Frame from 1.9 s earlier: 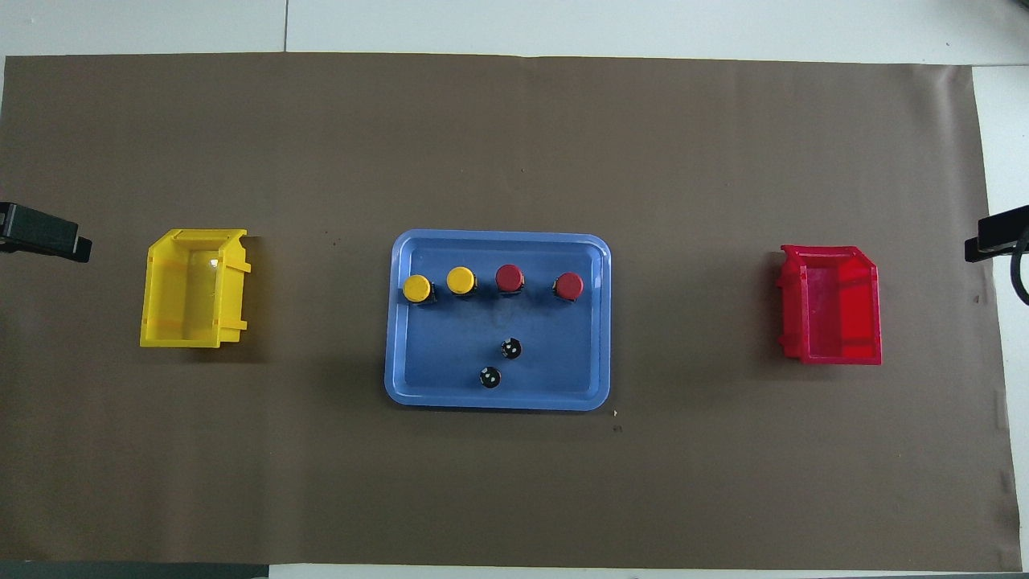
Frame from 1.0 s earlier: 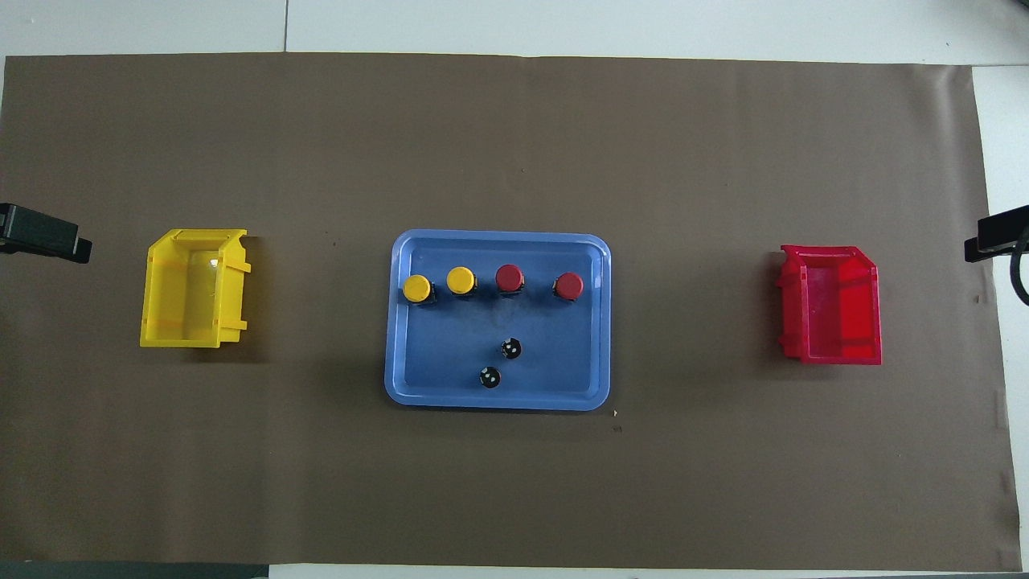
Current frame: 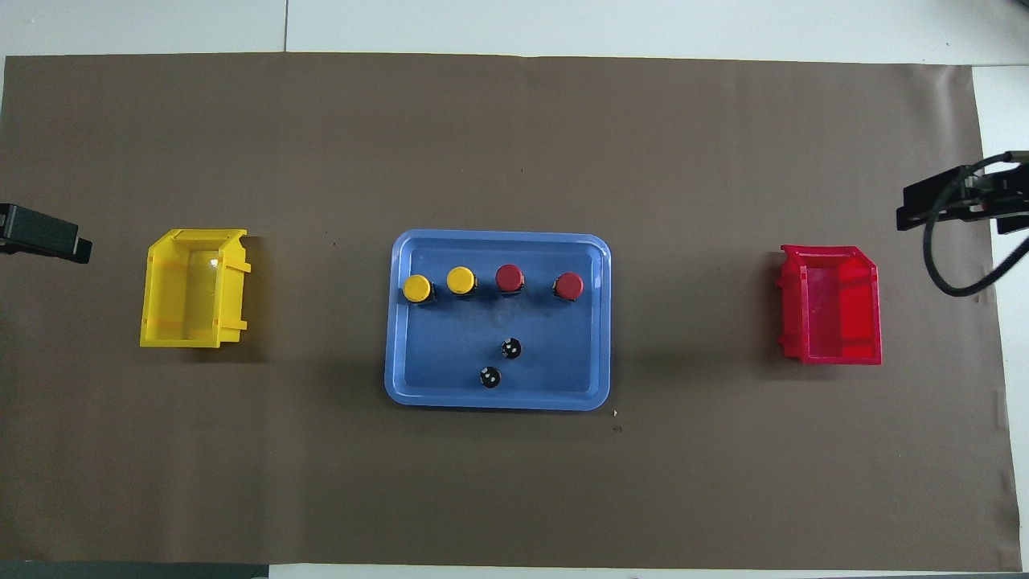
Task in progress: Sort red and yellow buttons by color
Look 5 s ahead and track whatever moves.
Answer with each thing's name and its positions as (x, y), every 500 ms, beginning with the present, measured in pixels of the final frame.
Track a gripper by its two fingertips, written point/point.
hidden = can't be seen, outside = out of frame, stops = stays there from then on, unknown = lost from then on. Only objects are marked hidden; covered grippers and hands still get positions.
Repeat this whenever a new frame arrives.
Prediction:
red button: (569, 286) (569, 286) hidden hidden (569, 286) hidden hidden (833, 301) (837, 316) (833, 325) (831, 331)
robot's left gripper: (77, 251)/outside (77, 251)/outside (77, 251)/outside (77, 251)/outside (82, 251)/outside (80, 251)/outside (166, 229)/(82, 231) (381, 263)/(320, 268) (421, 276)/(370, 279) (430, 277)/(381, 280) (433, 284)/(397, 286)
robot's right gripper: (977, 213)/(883, 210) (647, 189)/(573, 180) (584, 253)/(524, 249) (594, 261)/(541, 259) (593, 277)/(547, 276) (586, 280)/(560, 279) (770, 230)/(738, 232) (864, 298)/(835, 303) (874, 309)/(847, 314) (854, 320)/(828, 326) (856, 322)/(821, 329)

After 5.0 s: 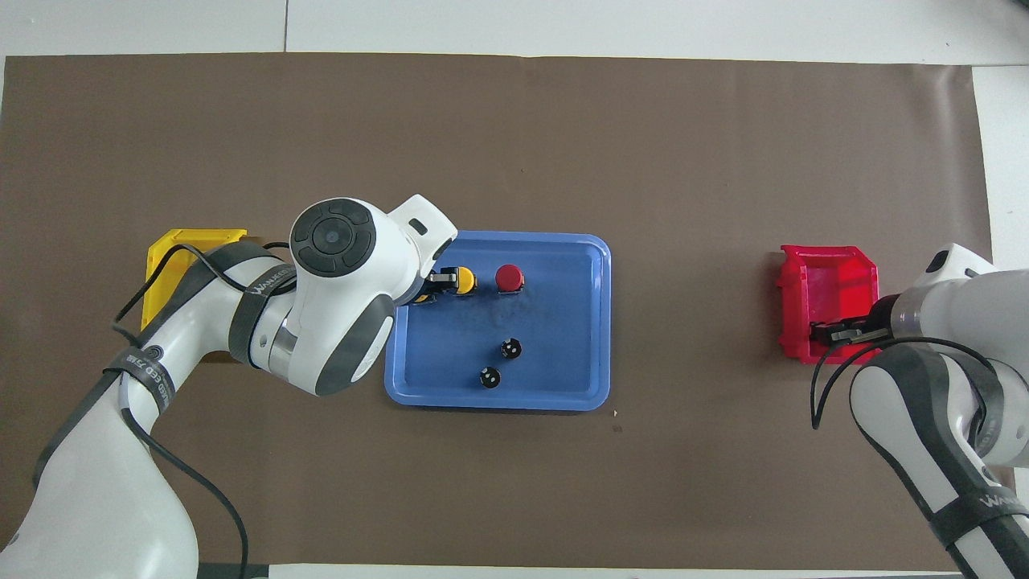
red button: (510, 278) (510, 278) (510, 278) (510, 278) (510, 278) hidden hidden hidden hidden (798, 266) (848, 281)
yellow button: (418, 289) (413, 290) (346, 275) (199, 251) (152, 267) (184, 300) (188, 304) (188, 304) (188, 304) (188, 304) hidden
robot's left gripper: (436, 284)/(395, 286) (427, 281)/(401, 283) (375, 274)/(346, 277) (170, 230)/(139, 229) (157, 265)/(129, 262) (188, 301)/(162, 299) (194, 304)/(166, 301) (185, 302)/(146, 298) (93, 286)/(12, 273) (84, 254)/outside (321, 236)/(250, 235)
robot's right gripper: (855, 322)/(821, 330) (895, 278)/(849, 287) (714, 230)/(660, 227) (568, 236)/(517, 228) (526, 261)/(480, 254) (531, 269)/(487, 263) (530, 274)/(490, 269) (524, 274)/(499, 271) (634, 231)/(604, 231) (866, 257)/(835, 262) (883, 266)/(854, 273)

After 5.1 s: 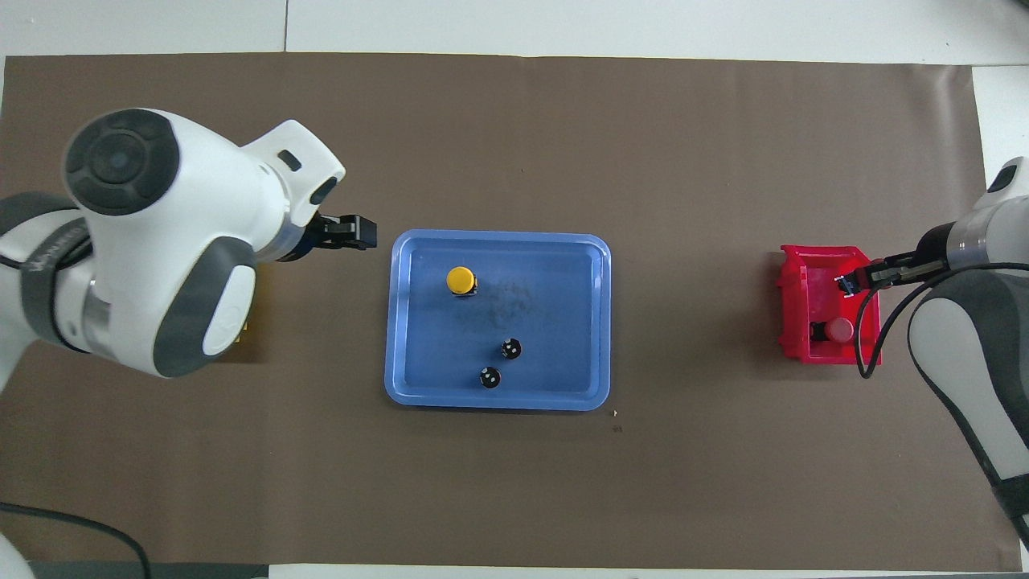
red button: (854, 281) (843, 282) (831, 287) stops
yellow button: (461, 281) (461, 281) (461, 281) (461, 281) (461, 280) (391, 254) (213, 221) (180, 220) (180, 234) (189, 254) (191, 260)
robot's left gripper: (367, 240)/(299, 241) (452, 257)/(392, 259) (479, 271)/(425, 275) (470, 267)/(432, 271) (465, 268)/(440, 272) (415, 243)/(387, 246) (207, 203)/(176, 201) (177, 199)/(147, 197) (177, 221)/(149, 219) (190, 241)/(163, 239) (194, 248)/(168, 246)
robot's right gripper: (891, 267)/(862, 274) (874, 268)/(847, 275) (848, 277)/(822, 283) (858, 278)/(814, 288) (929, 248)/(860, 261) (1015, 257)/(922, 253) outside/(984, 264) outside/(973, 269) outside/(961, 269) stops

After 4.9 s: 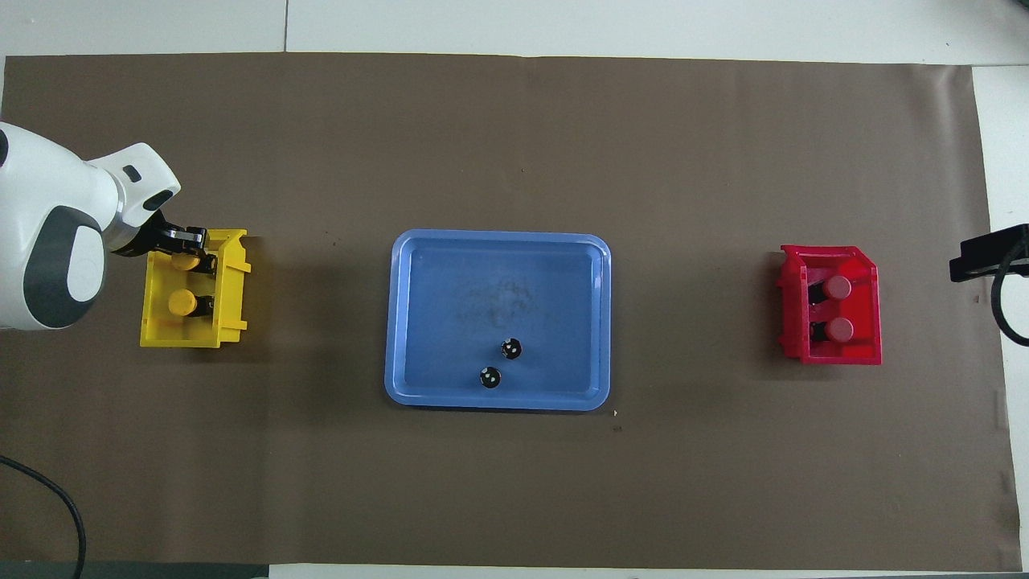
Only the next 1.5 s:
robot's left gripper: (197, 248)/(170, 246) (192, 247)/(157, 245) (189, 241)/(147, 238) (139, 211)/(62, 204)

